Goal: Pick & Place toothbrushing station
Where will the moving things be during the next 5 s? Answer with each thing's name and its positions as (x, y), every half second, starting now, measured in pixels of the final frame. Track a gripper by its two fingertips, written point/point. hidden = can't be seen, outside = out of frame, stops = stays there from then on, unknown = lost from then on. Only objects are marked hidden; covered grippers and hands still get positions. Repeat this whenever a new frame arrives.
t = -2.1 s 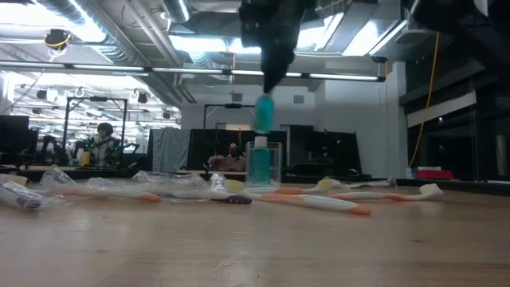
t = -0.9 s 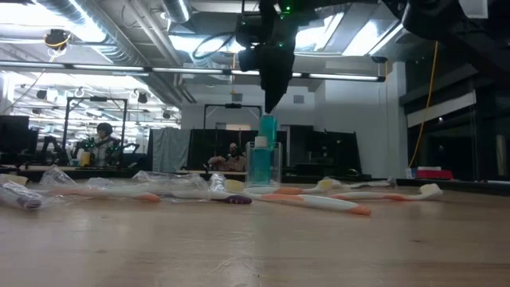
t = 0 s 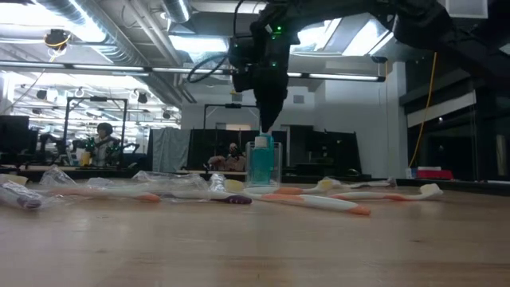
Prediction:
small teal mouthwash bottle: (265, 149) (263, 152) (261, 155) (261, 157) stops
robot's left gripper: outside outside outside outside outside outside outside outside outside outside (140, 70)/(154, 60)
robot's right gripper: (265, 130)/(265, 132) (261, 134)/(261, 136) (260, 135)/(261, 137) (259, 145)/(260, 146) (260, 147)/(262, 149) (261, 145)/(263, 147) (266, 134)/(268, 135) (265, 102)/(268, 105) outside outside outside

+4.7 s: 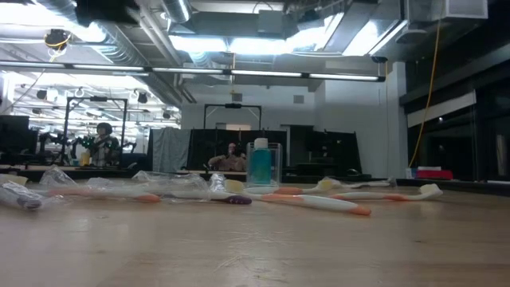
wrapped purple toothbrush: (160, 179) (160, 179) (160, 179) (160, 179) (160, 179) (160, 179) (162, 177) (180, 151) (216, 106) (246, 88) (260, 113)
robot's left gripper: (139, 29)/(141, 16) (135, 87)/(153, 79) (138, 119)/(158, 113) (130, 148)/(152, 145) (131, 166)/(152, 164) (130, 168)/(147, 166) (137, 177)/(144, 177) (168, 157)/(168, 157) (218, 57)/(219, 57) (240, 65)/(240, 65) (253, 86)/(254, 85)

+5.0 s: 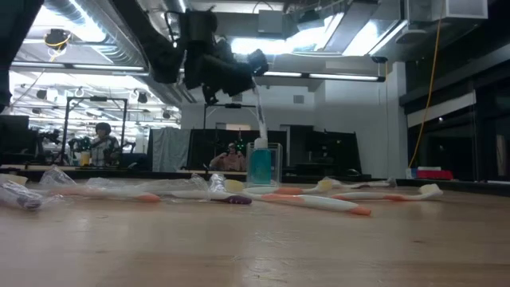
wrapped purple toothbrush: (260, 113) (270, 140) (265, 144) (260, 147) stops
wrapped orange toothbrush: (215, 184) (215, 184) (215, 184) (215, 184) (215, 184) (215, 184) (215, 184) (215, 184) (215, 148) (232, 79) (262, 84)
robot's left gripper: (253, 86)/(254, 85) (264, 103)/(264, 103) (262, 106)/(271, 101) (247, 78)/(258, 74) (201, 119)/(218, 111) (199, 167)/(218, 162) (204, 176)/(223, 170) (213, 180)/(223, 177) (225, 148)/(225, 148) (224, 36)/(224, 36) (257, 47)/(257, 47)

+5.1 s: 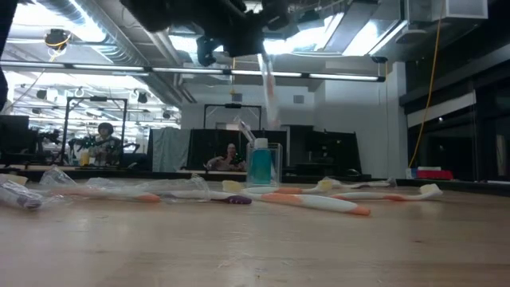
wrapped orange toothbrush: (269, 88) (263, 115) (265, 130) (271, 139) (276, 146) stops
robot's left gripper: (262, 49)/(263, 49) (261, 65)/(261, 65) (280, 87)/(280, 87) (287, 93)/(290, 93) (282, 79)/(296, 77) (211, 105)/(225, 98) (168, 116)/(191, 103) (194, 140)/(218, 124) (218, 153)/(235, 141) (222, 171)/(238, 162) (221, 187)/(237, 178)

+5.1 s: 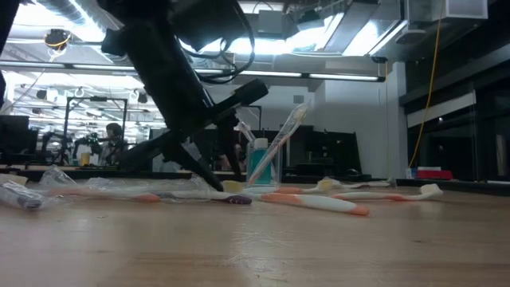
orange and white toothbrush: (299, 200) (299, 200) (295, 201) (295, 201) (295, 201) (288, 201) (271, 201) (261, 168) (257, 114) (264, 142) (266, 151)
robot's left gripper: (221, 187)/(237, 178) (228, 184)/(237, 180) (237, 167)/(237, 167) (228, 136)/(231, 134) (223, 177)/(248, 164) (229, 188)/(247, 179) (237, 183)/(238, 183) (247, 90)/(247, 90) (247, 46)/(247, 46) (256, 95)/(257, 94) (247, 84)/(252, 78)

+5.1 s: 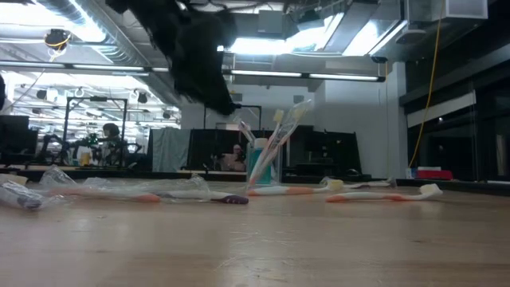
robot's left gripper: (227, 114)/(230, 111) (247, 163)/(255, 162) (258, 164)/(266, 161) outside outside outside outside outside outside outside outside
robot's right gripper: outside outside outside outside (355, 76)/(357, 85) (324, 100)/(334, 108) (346, 135)/(362, 137) (335, 165)/(351, 168) (300, 162)/(313, 169) (302, 160)/(312, 166) (328, 142)/(334, 144)

